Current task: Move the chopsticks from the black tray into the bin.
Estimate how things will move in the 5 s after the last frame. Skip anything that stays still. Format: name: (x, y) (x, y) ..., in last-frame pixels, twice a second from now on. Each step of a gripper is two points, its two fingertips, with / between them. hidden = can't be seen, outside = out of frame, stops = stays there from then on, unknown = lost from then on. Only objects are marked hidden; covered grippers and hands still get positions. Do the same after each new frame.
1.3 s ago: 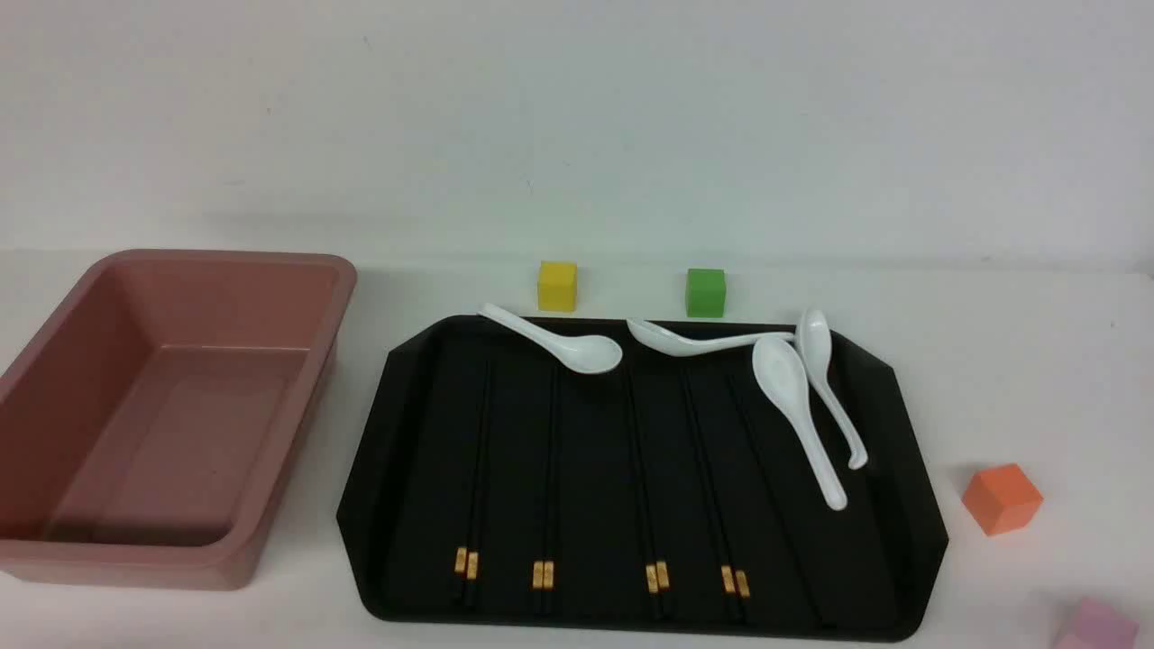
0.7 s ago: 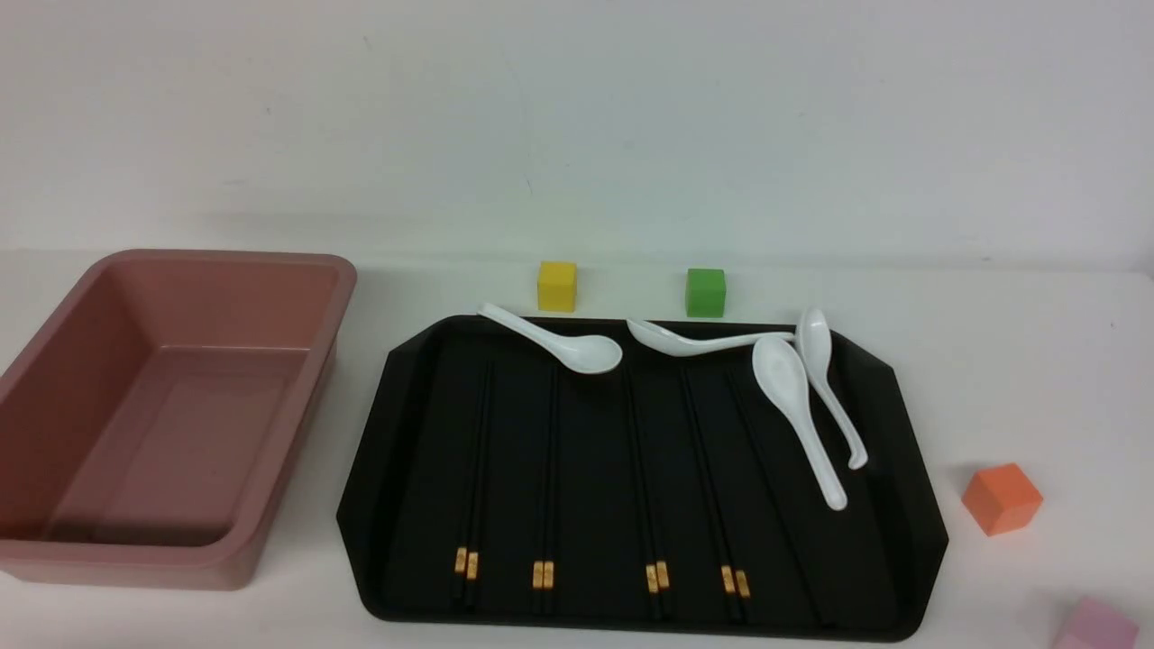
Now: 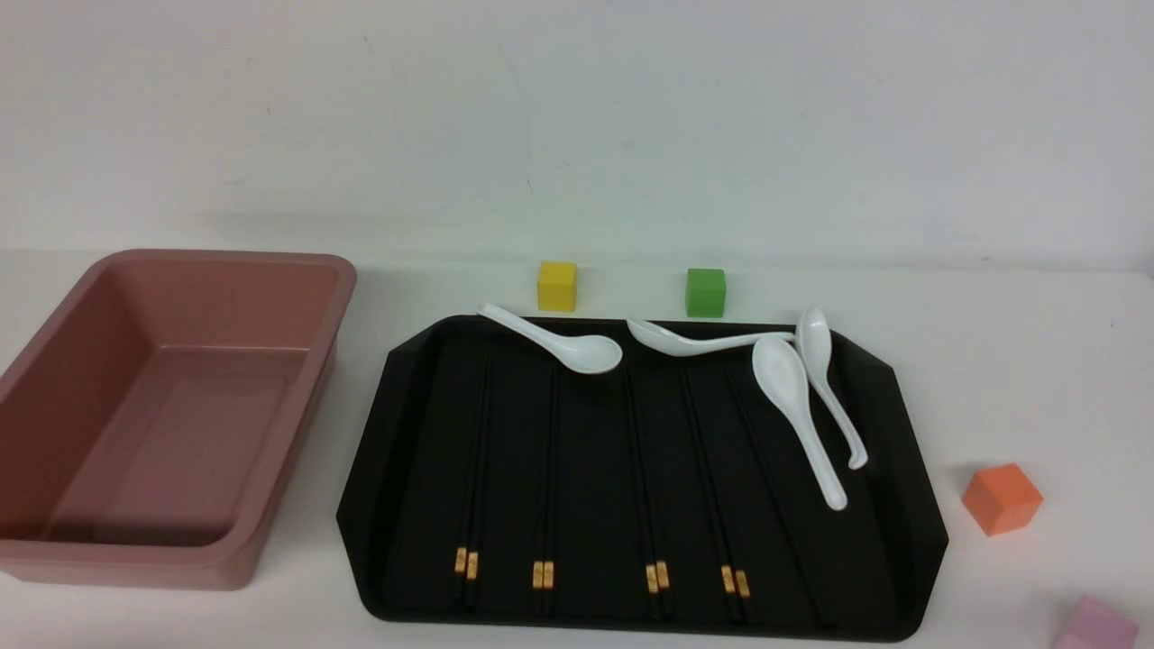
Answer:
black chopstick with gold band: (472, 481) (472, 481) (472, 481) (472, 481) (472, 481) (472, 481) (472, 481) (469, 487) (263, 285) (188, 326) (159, 440)
black chopstick with gold band: (481, 485) (481, 485) (481, 485) (481, 485) (481, 485) (481, 485) (481, 485) (479, 489) (276, 286) (207, 327) (185, 444)
robot's left gripper: outside outside (34, 562)/(18, 545) (203, 629)/(203, 629) (412, 556)/(423, 554) (429, 510)/(485, 512) (454, 516)/(506, 519) (475, 517)/(491, 518) (297, 273)/(319, 270) (73, 352)/(95, 346) (86, 387)/(135, 375)

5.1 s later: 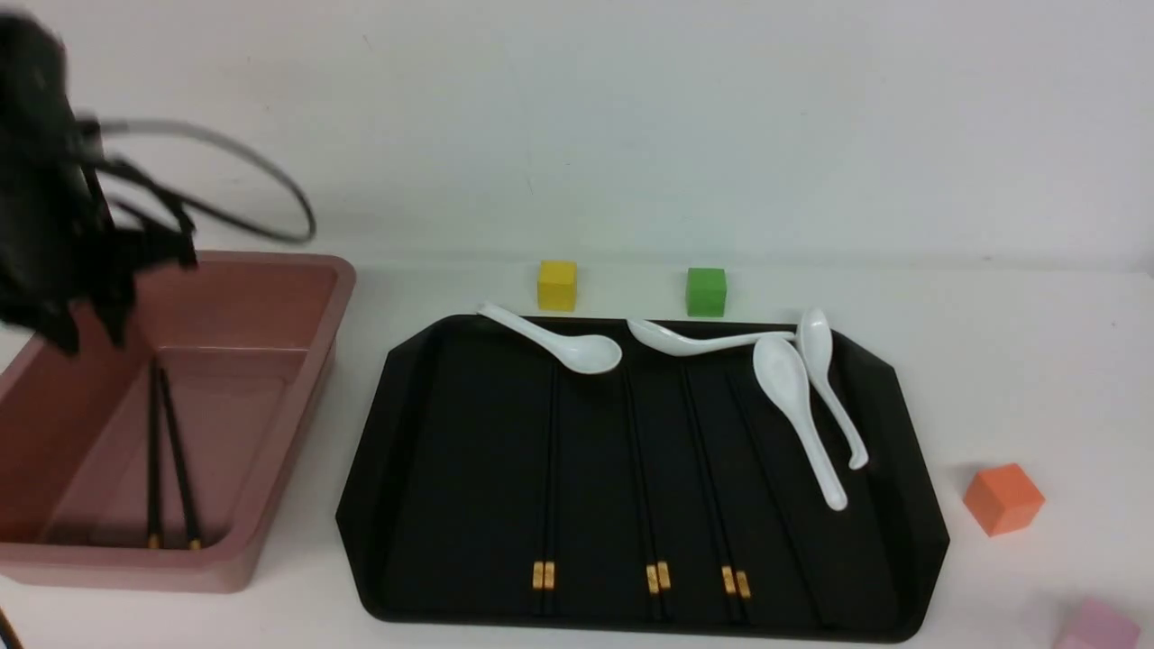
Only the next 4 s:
robot's left gripper: (72, 342)/(114, 334) (65, 315)/(65, 315) (102, 534)/(102, 534) (122, 623)/(122, 623) outside outside stops

